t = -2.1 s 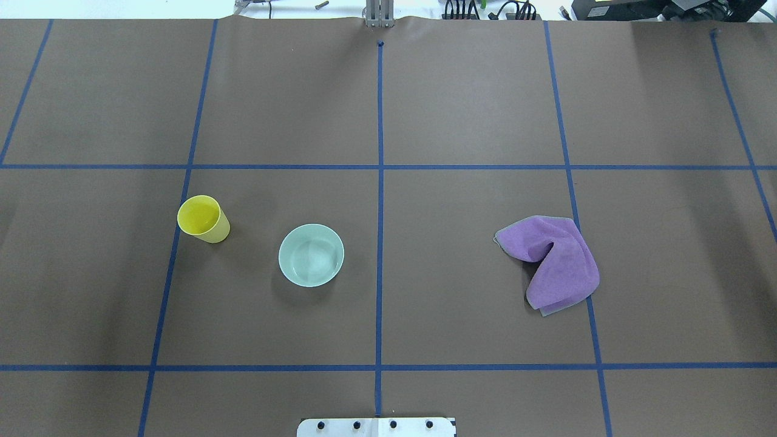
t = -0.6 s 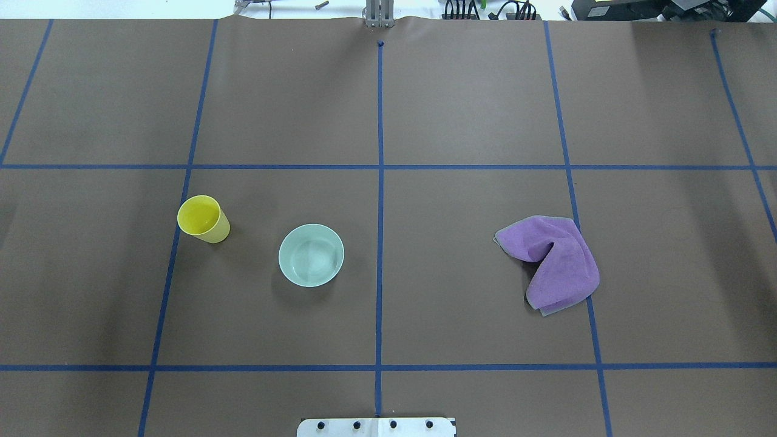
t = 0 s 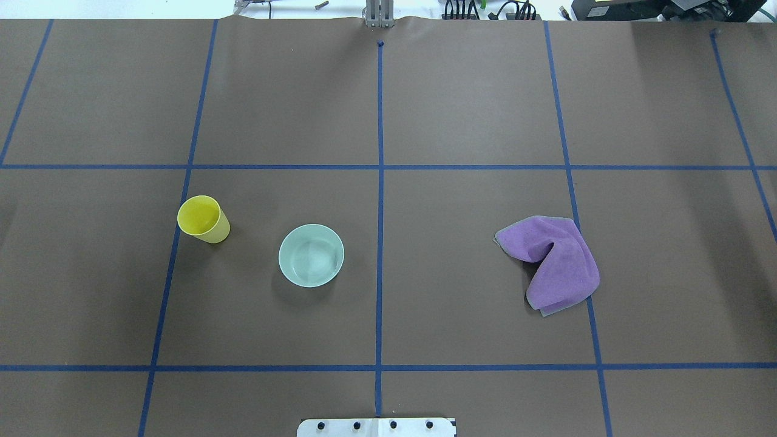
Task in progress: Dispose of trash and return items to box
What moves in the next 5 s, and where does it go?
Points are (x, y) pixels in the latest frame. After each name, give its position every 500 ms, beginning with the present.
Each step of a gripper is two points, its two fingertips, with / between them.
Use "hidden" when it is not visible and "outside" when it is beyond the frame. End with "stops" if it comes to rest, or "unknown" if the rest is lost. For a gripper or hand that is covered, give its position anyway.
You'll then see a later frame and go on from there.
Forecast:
yellow cup: (203, 218) (203, 218) (203, 218) (203, 218) (204, 218) (194, 209) (108, 168) (14, 145) hidden hidden hidden
robot's left gripper: outside (68, 141)/(116, 132) (141, 185)/(185, 175) (158, 212)/(201, 204) (170, 219)/(197, 214) (183, 219)/(184, 219) (102, 174)/(103, 174) outside outside outside outside

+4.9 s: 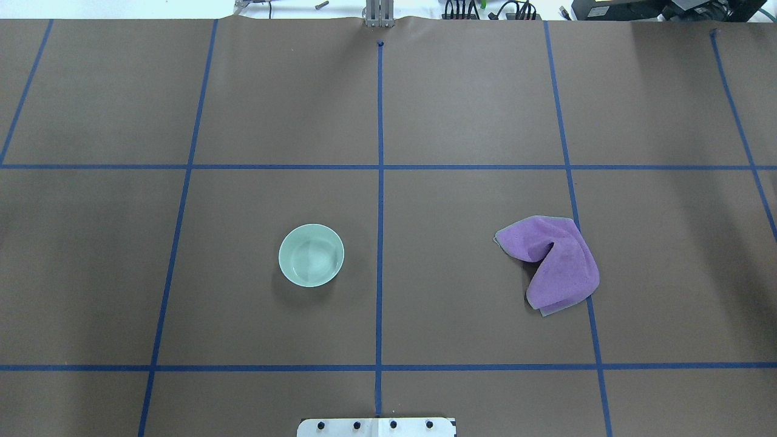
purple cloth: (554, 261) (554, 261) (554, 261) (554, 261) (554, 261) (554, 261) (554, 261) (554, 261) (554, 261) (554, 247) (587, 213)
robot's left gripper: outside outside outside outside outside outside outside outside outside outside (37, 130)/(92, 118)
robot's right gripper: outside outside outside outside (758, 170)/outside (669, 196)/(713, 195) (570, 213)/(614, 218) (530, 237)/(574, 243) (525, 252)/(563, 256) (554, 243)/(557, 244) (592, 204)/(594, 204)

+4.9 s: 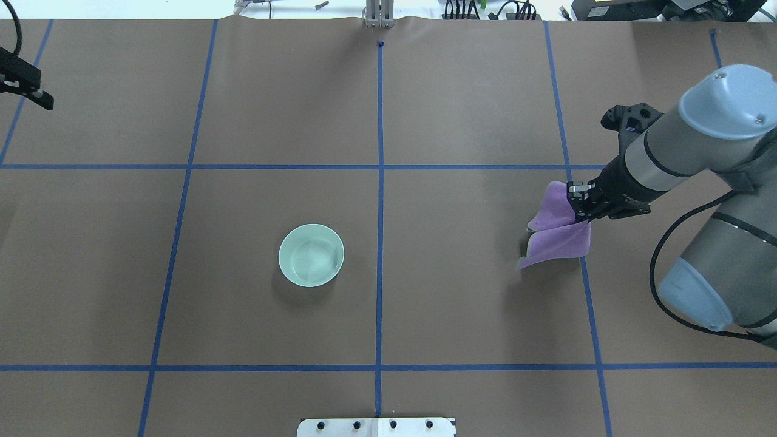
pale green bowl: (311, 255) (311, 255) (311, 255) (311, 255) (311, 255) (315, 254) (319, 244) (324, 219) (313, 182) (265, 138) (138, 117)
purple cloth: (557, 227) (660, 178) (764, 129) hidden hidden hidden hidden hidden hidden hidden hidden
robot's left gripper: outside/(54, 106) (139, 169)/(191, 156) (203, 210)/(251, 199) (235, 243)/(281, 236) (259, 269)/(302, 263) (288, 263)/(303, 261) (287, 248)/(288, 248) (294, 230)/(295, 230) (281, 188)/(282, 187) (244, 154)/(245, 153) (120, 105)/(121, 105)
robot's right gripper: (575, 219)/(577, 219) (667, 156)/(669, 156) outside outside outside outside outside outside outside outside outside

